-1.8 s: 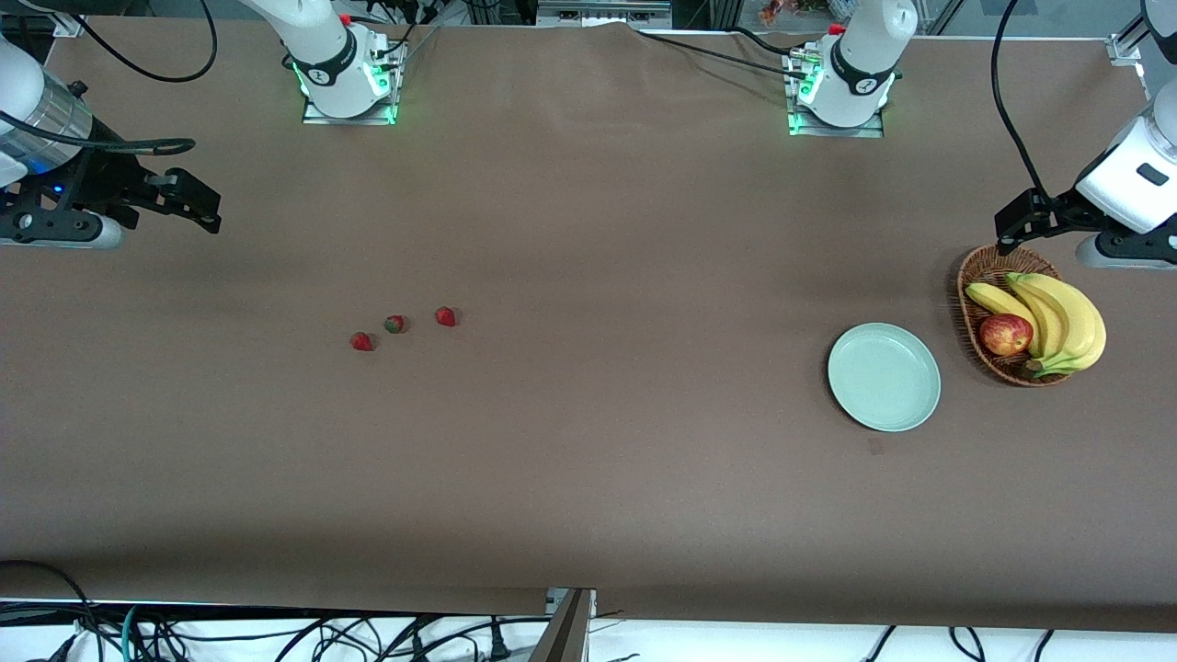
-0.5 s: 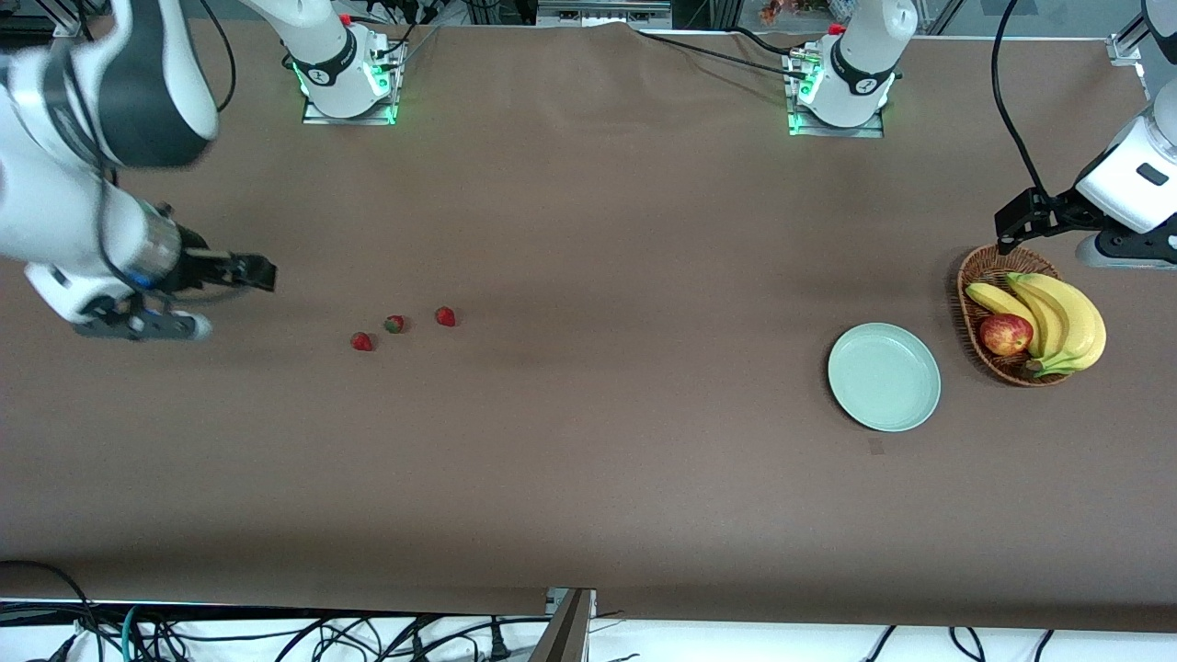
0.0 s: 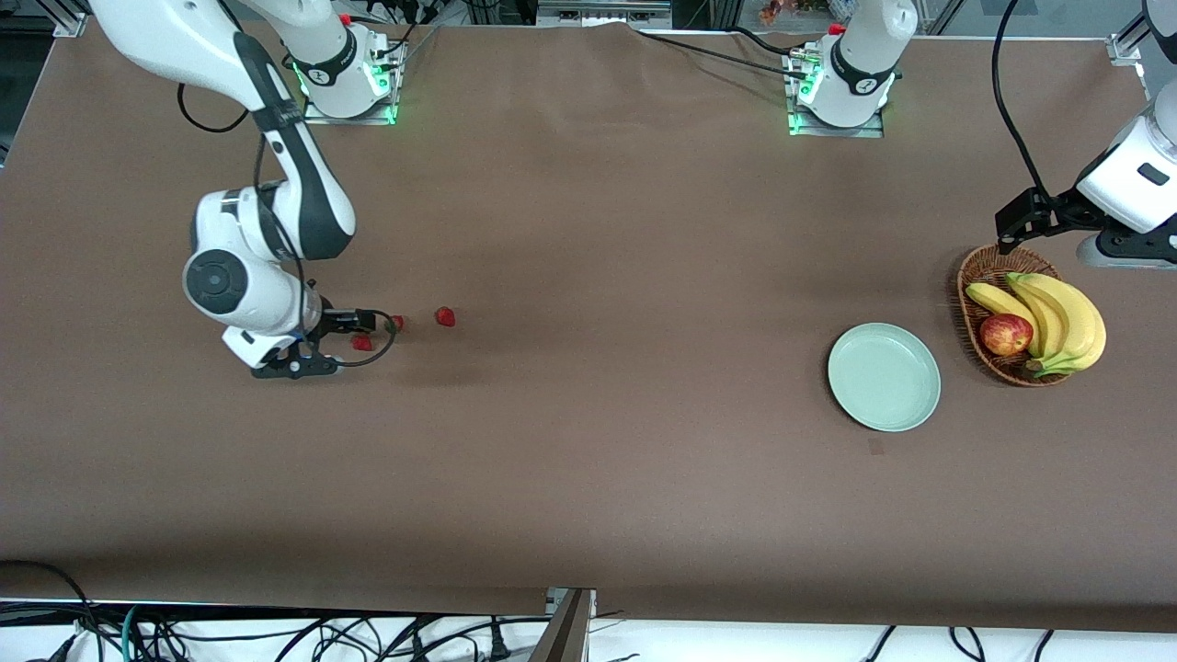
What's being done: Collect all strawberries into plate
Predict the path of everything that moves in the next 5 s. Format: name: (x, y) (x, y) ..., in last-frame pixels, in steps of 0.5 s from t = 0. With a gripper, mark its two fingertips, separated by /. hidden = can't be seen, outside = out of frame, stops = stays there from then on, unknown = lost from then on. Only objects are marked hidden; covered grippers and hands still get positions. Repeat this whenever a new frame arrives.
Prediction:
red strawberry: (362, 342) (362, 342) (362, 342) (373, 356) (459, 355) (580, 345) (702, 335) (719, 346) (717, 349) (717, 349) hidden
robot's left gripper: (1004, 248)/(1084, 250) (1004, 248)/(1085, 250) (1003, 247)/(1083, 250) (1004, 247)/(1085, 250) (1005, 247)/(1086, 249) (1006, 246)/(1086, 248) (1006, 246)/(1086, 248) (999, 245)/(1078, 248) (869, 245)/(929, 258) (751, 314)/(794, 332) (694, 345)/(737, 369)
robot's right gripper: (315, 333)/(365, 330) (331, 341)/(372, 339) (347, 346)/(367, 345) (344, 359)/(361, 359) (480, 365)/(497, 368) (646, 356)/(661, 361) (697, 322)/(725, 333) (552, 376)/(601, 389) (406, 383)/(457, 387) (403, 323)/(449, 329) (438, 316)/(464, 318)

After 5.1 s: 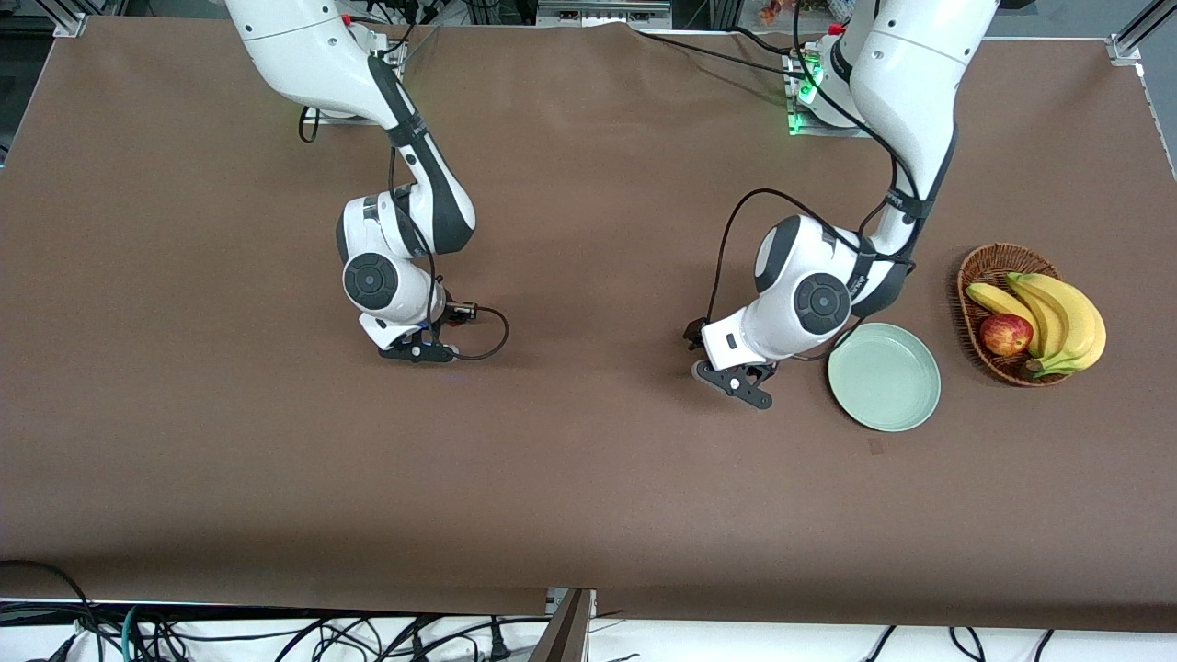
red strawberry with green top: hidden hidden (394, 324) (394, 324) (394, 324) (394, 324) (394, 324) (394, 324) (394, 324) (394, 324) (473, 337)
red strawberry: hidden hidden hidden (638, 351) (692, 332) (740, 316) (756, 313) hidden hidden hidden hidden
robot's left gripper: (693, 345)/(736, 369) (695, 335)/(735, 358) (704, 341)/(719, 350) (761, 335)/(775, 346) (840, 332)/(850, 348) (870, 347)/(878, 363) (861, 340)/(874, 376) (842, 304)/(870, 350) (758, 293)/(800, 322) (728, 295)/(769, 318) (737, 296)/(772, 317)
robot's right gripper: (441, 316)/(462, 318) (452, 333)/(468, 334) (561, 356)/(576, 360) (633, 351)/(647, 356) (663, 343)/(690, 353) (510, 379)/(560, 388) (351, 373)/(403, 371) (346, 322)/(391, 323) (379, 318)/(414, 319) (390, 322)/(405, 322) (455, 354)/(471, 355)

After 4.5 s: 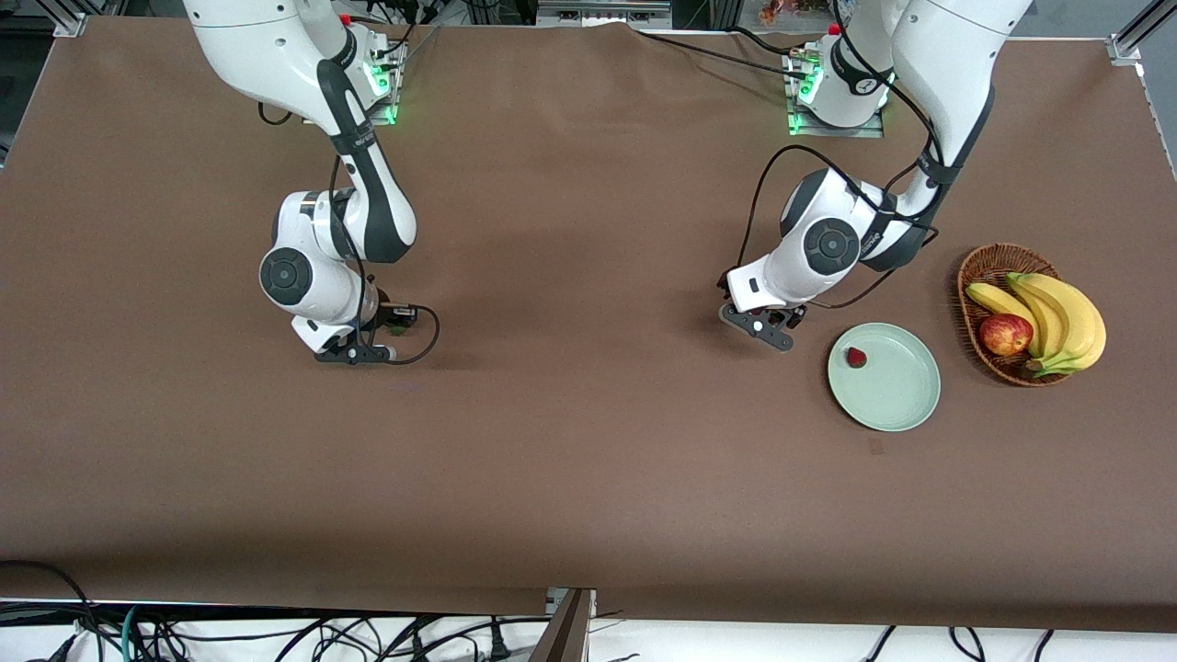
red strawberry with green top: (394, 324) (477, 337) (561, 351) (630, 359) (714, 336) (726, 291) (703, 282) hidden hidden hidden hidden
robot's left gripper: (729, 295)/(770, 318) (738, 296)/(772, 317) (754, 306)/(768, 315) (806, 315)/(821, 327) (879, 329)/(890, 345) (903, 330)/(914, 353) (875, 316)/(899, 362) (785, 304)/(824, 341) (700, 281)/(748, 294) (679, 284)/(724, 294) (679, 292)/(719, 303)
robot's right gripper: (390, 324)/(405, 324) (464, 355)/(479, 356) (571, 358)/(586, 362) (628, 358)/(642, 363) (688, 322)/(720, 335) (589, 349)/(636, 367) (431, 340)/(488, 357) (328, 291)/(390, 303) (227, 245)/(292, 256) (164, 228)/(236, 234) (129, 209)/(203, 215)

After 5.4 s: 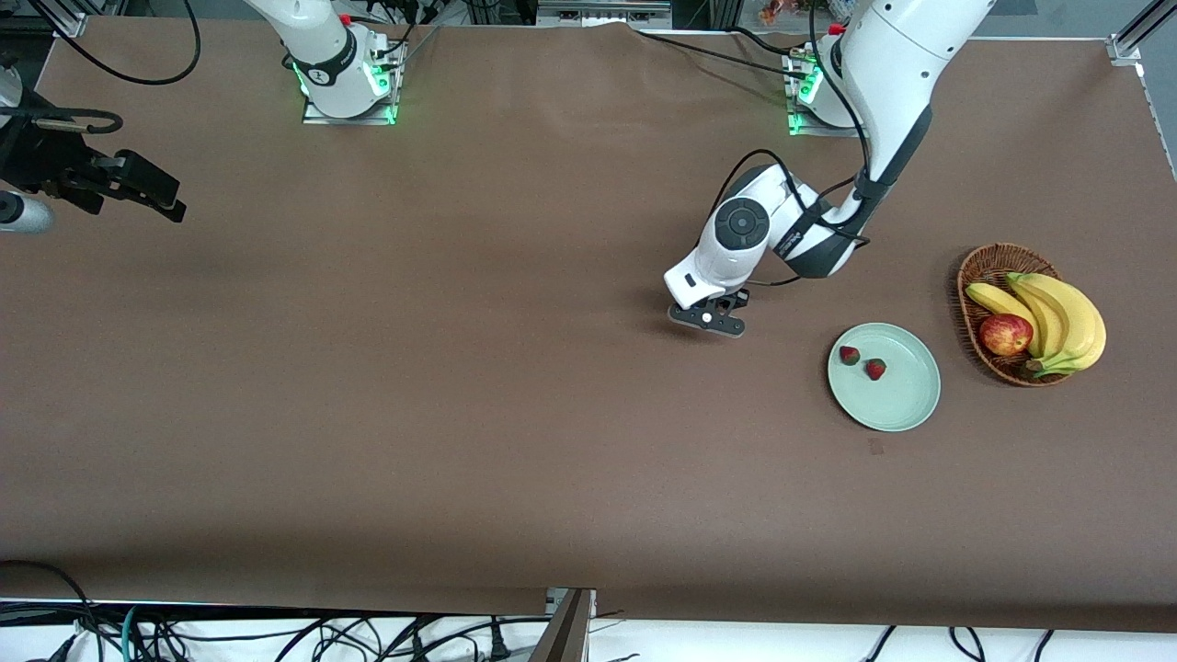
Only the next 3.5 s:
robot's left gripper: (696, 302)/(711, 306) (782, 315)/(796, 324) (865, 333)/(877, 347) (916, 332)/(925, 350) (903, 307)/(927, 355) (935, 281)/(977, 323) (970, 280)/(1033, 301) (999, 264)/(1082, 271)

